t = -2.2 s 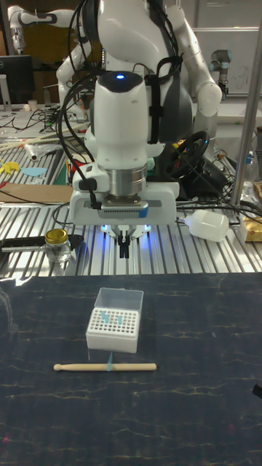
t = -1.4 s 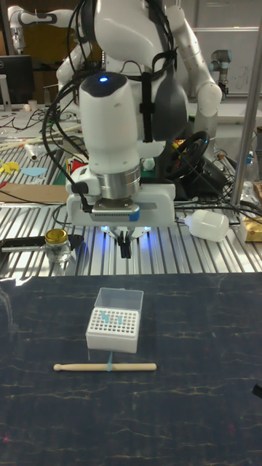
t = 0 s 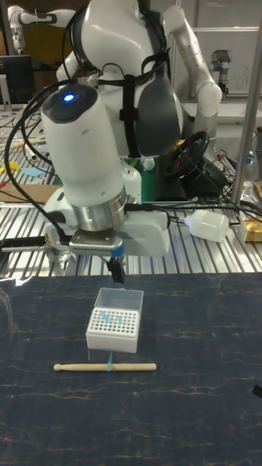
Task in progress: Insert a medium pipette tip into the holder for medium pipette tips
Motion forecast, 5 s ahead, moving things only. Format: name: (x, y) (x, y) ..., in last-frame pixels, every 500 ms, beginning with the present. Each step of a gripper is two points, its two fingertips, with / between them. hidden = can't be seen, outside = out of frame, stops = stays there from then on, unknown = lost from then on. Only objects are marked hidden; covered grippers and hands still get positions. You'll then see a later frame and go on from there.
white robot gripper with black fingers: (116, 281)/(122, 283) (115, 284)/(120, 285) (114, 288)/(119, 289) (114, 290)/(119, 291) (115, 291)/(119, 292) (114, 300)/(119, 301) (113, 317)/(118, 318) (111, 329)/(116, 330) (110, 341)/(115, 342) (109, 347)/(114, 348) (109, 349)/(113, 350)

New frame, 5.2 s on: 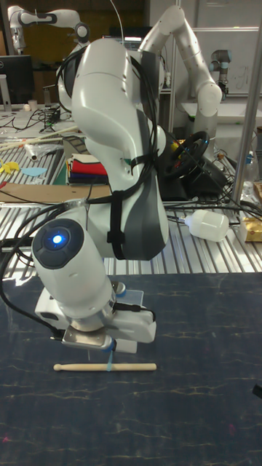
white robot gripper with black fingers: (108, 350)/(113, 351) (108, 350)/(113, 352) (107, 354)/(112, 355) (105, 362)/(110, 363) (102, 370)/(108, 371) (98, 373)/(111, 375) (90, 372)/(120, 377) (87, 371)/(124, 376) (87, 370)/(124, 374) (88, 368)/(125, 372) (89, 368)/(126, 371)

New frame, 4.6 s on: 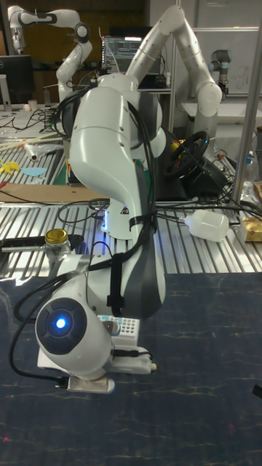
white robot gripper with black fingers: (88, 368)/(125, 372) (89, 368)/(126, 371) (90, 367)/(127, 369) (92, 366)/(126, 369) (94, 366)/(124, 368) (96, 366)/(122, 368) (98, 366)/(120, 368) (101, 366)/(118, 367) (103, 366)/(116, 367) (105, 366)/(114, 367) (105, 363)/(112, 364)

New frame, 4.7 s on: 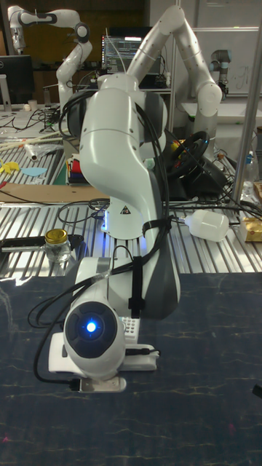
light blue pipette tip: hidden hidden hidden hidden (106, 344) (107, 340) (108, 336) (111, 331) (112, 330) (112, 331) (109, 326)
white robot gripper with black fingers: (106, 366)/(113, 367) (104, 361)/(112, 362) (103, 357)/(111, 358) (102, 353)/(110, 354) (101, 349)/(109, 350) (103, 344)/(110, 345) (104, 340)/(112, 341) (107, 335)/(115, 336) (108, 334)/(116, 335) (108, 334)/(115, 335) (105, 329)/(113, 330)

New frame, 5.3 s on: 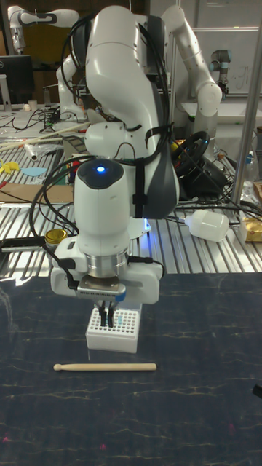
white robot gripper with black fingers: (103, 326)/(111, 327) (102, 328)/(109, 329) (101, 329)/(109, 330) (101, 329)/(108, 330) (102, 327)/(110, 328) (104, 326)/(111, 327) (104, 324)/(112, 325) (106, 322)/(113, 323) (102, 321)/(117, 323) (98, 320)/(121, 323) (95, 319)/(125, 323)

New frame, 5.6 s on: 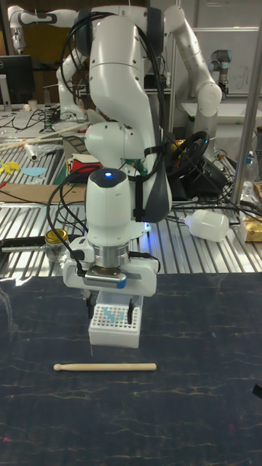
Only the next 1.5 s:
white robot gripper with black fingers: (90, 318)/(130, 323) (92, 304)/(132, 310) (93, 290)/(133, 297) (94, 282)/(134, 289)

